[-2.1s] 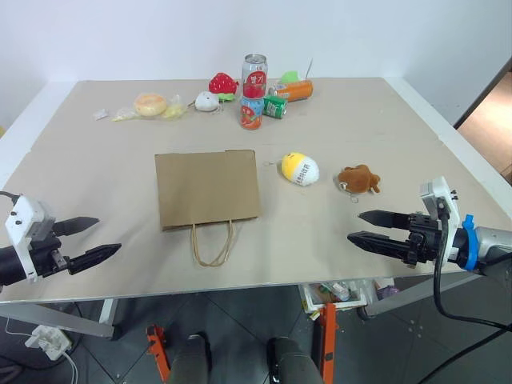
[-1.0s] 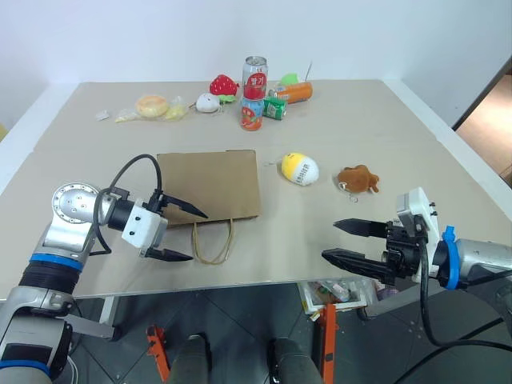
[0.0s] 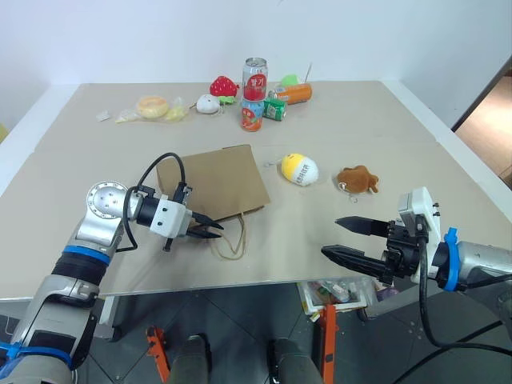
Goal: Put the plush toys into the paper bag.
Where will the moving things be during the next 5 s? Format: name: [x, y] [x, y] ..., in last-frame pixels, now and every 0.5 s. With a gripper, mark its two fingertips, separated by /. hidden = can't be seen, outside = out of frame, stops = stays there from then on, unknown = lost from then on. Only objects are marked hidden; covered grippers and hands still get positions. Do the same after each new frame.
brown paper bag: [213, 186] [212, 186] [212, 186] [212, 186] [212, 186] [215, 186] [225, 184] [227, 186] [228, 186] [231, 187] [232, 186]
left gripper: [224, 229]/[222, 236] [225, 221]/[221, 235] [229, 208]/[221, 237] [228, 223]/[217, 250] [230, 230]/[223, 247] [235, 223]/[233, 227] [250, 176]/[250, 181] [259, 166]/[259, 171] [259, 144]/[259, 148] [262, 136]/[262, 141] [264, 143]/[262, 149]
right gripper: [335, 221]/[321, 250] [335, 219]/[321, 248] [335, 217]/[321, 246] [336, 219]/[321, 247] [337, 220]/[322, 248] [336, 216]/[323, 240] [319, 201]/[312, 208] [265, 204]/[263, 207] [245, 195]/[244, 199] [243, 195]/[241, 199] [249, 191]/[248, 194]

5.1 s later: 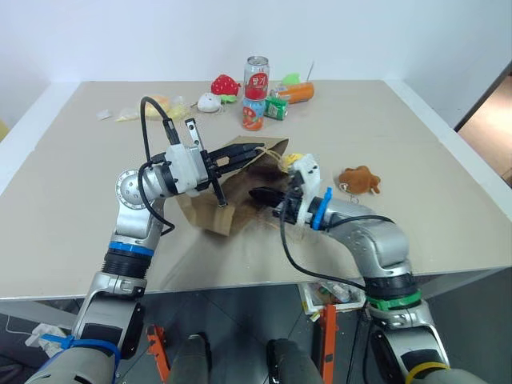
brown plush toy: [358, 179] [358, 179] [358, 179] [358, 178] [345, 183] [300, 195] [250, 201] [246, 202] stops
left gripper: [265, 145]/[262, 151] [269, 150]/[266, 157] [266, 154]/[264, 160] [267, 153]/[264, 160] [268, 154]/[264, 161] [268, 156]/[265, 163] [270, 156]/[267, 162] [271, 156]/[267, 162] [272, 155]/[268, 161] [272, 152]/[268, 159] [271, 150]/[267, 157]
right gripper: [250, 190]/[249, 194] [356, 144]/[353, 148] [352, 166]/[347, 171] [360, 173]/[351, 180] [352, 180]/[344, 190] [313, 195]/[305, 204] [265, 196]/[256, 207] [261, 185]/[249, 197] [290, 174]/[275, 188] [331, 163]/[312, 174] [318, 156]/[301, 163]

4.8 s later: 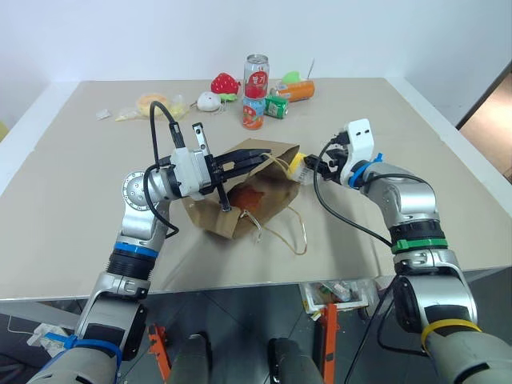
brown paper bag: [241, 188] [241, 188] [241, 188] [240, 190] [240, 189] [242, 189] [242, 190] [242, 190] [244, 190] [243, 190] [257, 185]
yellow and white plush toy: [302, 169] [303, 169] [316, 173] [328, 193] [281, 198] [273, 191] [266, 187] [266, 187] [269, 186] [267, 186] [275, 176]
left gripper: [271, 150]/[268, 158] [270, 149]/[267, 156] [270, 150]/[267, 157] [271, 153]/[268, 160] [269, 154]/[266, 161] [269, 154]/[266, 160] [270, 154]/[266, 160] [270, 153]/[267, 160] [270, 152]/[267, 159] [270, 152]/[267, 159] [263, 144]/[262, 150]
right gripper: [322, 152]/[303, 159] [310, 163]/[297, 169] [327, 169]/[316, 174] [341, 186]/[329, 195] [293, 188]/[282, 198] [284, 174]/[273, 183] [278, 164]/[266, 174] [316, 206]/[304, 222] [304, 219]/[291, 230] [291, 220]/[286, 225] [298, 192]/[295, 196]

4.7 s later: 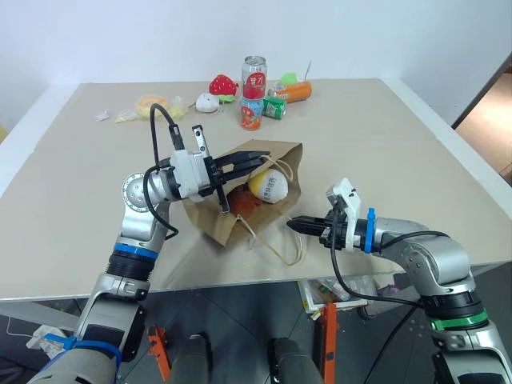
brown paper bag: [243, 190] [266, 181] [280, 177] [282, 180] [282, 180] [282, 180] [282, 180] [278, 179] [273, 186] [269, 195] [264, 205]
brown plush toy: [243, 202] [263, 199] [277, 194] [282, 190] [282, 190] [282, 190] [282, 190] hidden hidden hidden hidden
yellow and white plush toy: [268, 185] [280, 171] [288, 164] [287, 167] [287, 168] [287, 168] [287, 168] [283, 167] hidden hidden hidden
left gripper: [270, 152]/[267, 159] [258, 139]/[258, 143] [251, 129]/[252, 133] [247, 127]/[254, 132] [235, 140]/[250, 153] [228, 171]/[239, 195] [244, 174]/[257, 205] [256, 177]/[268, 207] [248, 184]/[258, 206] [237, 192]/[243, 204] [225, 199]/[228, 202]
right gripper: [289, 219]/[286, 223] [303, 175]/[300, 178] [317, 147]/[314, 150] [334, 134]/[331, 137] [360, 118]/[358, 122] [375, 135]/[373, 141] [320, 202]/[317, 205] [283, 192]/[280, 196] [300, 184]/[297, 187] [330, 176]/[327, 179] [359, 168]/[357, 171]

